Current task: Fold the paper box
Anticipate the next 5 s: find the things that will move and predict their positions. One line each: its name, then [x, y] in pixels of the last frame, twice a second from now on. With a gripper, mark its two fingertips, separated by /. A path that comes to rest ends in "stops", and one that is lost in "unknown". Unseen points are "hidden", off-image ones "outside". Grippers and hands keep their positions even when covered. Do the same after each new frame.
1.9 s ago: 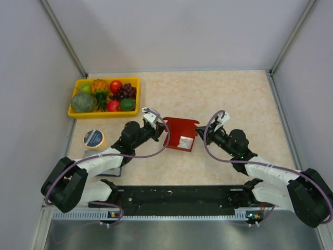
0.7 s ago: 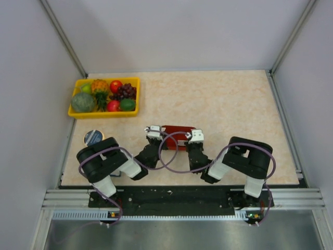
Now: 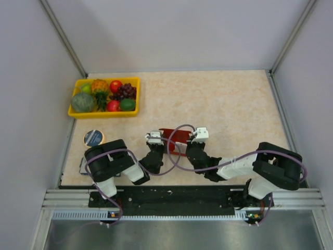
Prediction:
robot's left gripper: [163, 134]/[163, 134] [162, 136]/[162, 136] [163, 138]/[163, 138] [166, 139]/[166, 139] [167, 141]/[167, 141] [167, 140]/[167, 140] [165, 145]/[165, 145] stops
robot's right gripper: [189, 138]/[189, 138] [188, 140]/[188, 140] [189, 140]/[189, 140] [193, 141]/[193, 141] [194, 144]/[195, 144] [187, 154]/[198, 150] [194, 141]/[200, 135] [190, 138]/[195, 132] [189, 137]/[191, 134] [188, 134]/[190, 130] [188, 133]/[188, 132]

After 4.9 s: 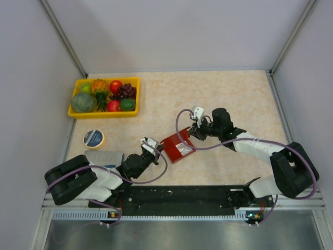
red paper box: [178, 146] [177, 145] [180, 144] [180, 144] [177, 143] [172, 140] [172, 139] [174, 141] [174, 141] [173, 144] [173, 146]
robot's left gripper: [164, 145]/[164, 145] [162, 142]/[163, 142] [165, 142]/[166, 142] [165, 143]/[166, 143] [163, 141]/[163, 141] [160, 134]/[160, 134] [159, 134]/[159, 134] [162, 135]/[162, 135] [162, 135]/[162, 135] [161, 139]/[161, 139] [161, 142]/[161, 142]
robot's right gripper: [188, 133]/[189, 132] [188, 132]/[188, 132] [189, 131]/[189, 131] [189, 131]/[189, 131] [189, 131]/[189, 131] [186, 134]/[186, 134] [184, 130]/[184, 130] [189, 138]/[189, 138] [187, 138]/[187, 138] [185, 140]/[185, 140] [186, 143]/[186, 143]

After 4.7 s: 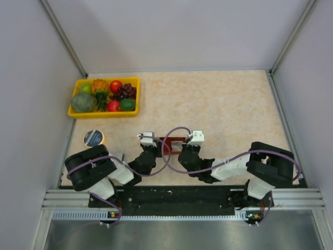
red paper box: [173, 145] [173, 146] [174, 147] [174, 148] [173, 148] [172, 148] [173, 148] [173, 149] [176, 152] [177, 153] [180, 155]
robot's left gripper: [161, 140]/[161, 140] [162, 145]/[162, 145] [160, 148]/[160, 148] [161, 148]/[161, 148] [160, 149]/[161, 149] [163, 156]/[168, 158] [158, 155]/[162, 156] [156, 145]/[161, 145] [163, 152]/[167, 152] [165, 152]/[168, 152] [168, 155]/[169, 155]
robot's right gripper: [185, 140]/[185, 140] [187, 145]/[187, 145] [188, 153]/[196, 153] [188, 142]/[195, 142] [161, 145]/[164, 146] [159, 145]/[161, 147] [163, 144]/[165, 145] [168, 145]/[170, 146] [174, 146]/[178, 147] [188, 152]/[195, 152] [190, 157]/[192, 157]

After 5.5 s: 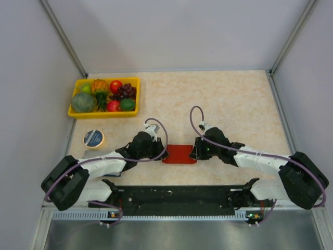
robot's left gripper: [167, 154]/[168, 154] [162, 152]/[169, 154] [166, 154]/[169, 154] [157, 151]/[166, 153] [157, 151]/[165, 152] [132, 146]/[144, 142] [127, 150]/[139, 146] [126, 144]/[137, 142] [138, 151]/[148, 149] [151, 153]/[160, 152] [152, 149]/[162, 148]
robot's right gripper: [190, 156]/[192, 156] [191, 156]/[195, 156] [190, 155]/[193, 154] [191, 155]/[196, 154] [190, 155]/[199, 152] [180, 168]/[183, 161] [186, 158]/[186, 158] [188, 150]/[188, 150] [183, 154]/[183, 154] [182, 160]/[182, 160] [181, 166]/[182, 160]

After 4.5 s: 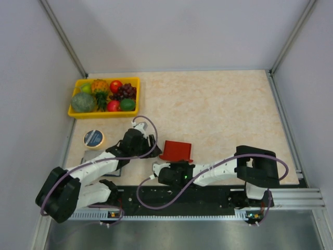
robot's left gripper: [152, 153]/[161, 152] [151, 148]/[162, 147] [151, 146]/[161, 144] [155, 148]/[164, 146] [158, 148]/[165, 146] [161, 149]/[163, 148] [161, 149]/[163, 148] [156, 149]/[163, 147] [157, 154]/[164, 150] [165, 152]/[167, 150] [165, 151]/[167, 149]
robot's right gripper: [182, 160]/[182, 160] [181, 166]/[183, 159] [190, 138]/[195, 137] [185, 150]/[189, 149] [187, 148]/[189, 147] [190, 150]/[196, 149] [188, 153]/[192, 152] [187, 150]/[187, 149] [188, 149]/[189, 149] [188, 148]/[189, 148] [186, 152]/[195, 144]

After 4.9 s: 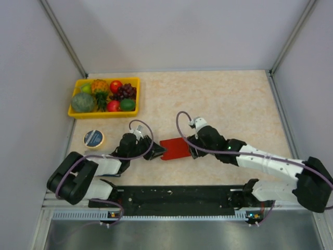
red paper box: [175, 149] [176, 149] [178, 149] [179, 149] [183, 158] [183, 160] [184, 161] stops
robot's left gripper: [165, 151]/[166, 150] [164, 150]/[165, 147] [164, 152]/[165, 149] [155, 150]/[158, 141] [138, 143]/[145, 141] [140, 148]/[147, 147] [153, 153]/[159, 154] [158, 150]/[163, 153] [162, 147]/[166, 152] [167, 150]/[170, 156] [171, 149]/[174, 155]
robot's right gripper: [190, 151]/[199, 145] [175, 163]/[180, 148] [175, 155]/[176, 143] [179, 152]/[179, 148] [182, 162]/[182, 157] [183, 167]/[183, 157] [182, 163]/[182, 160] stops

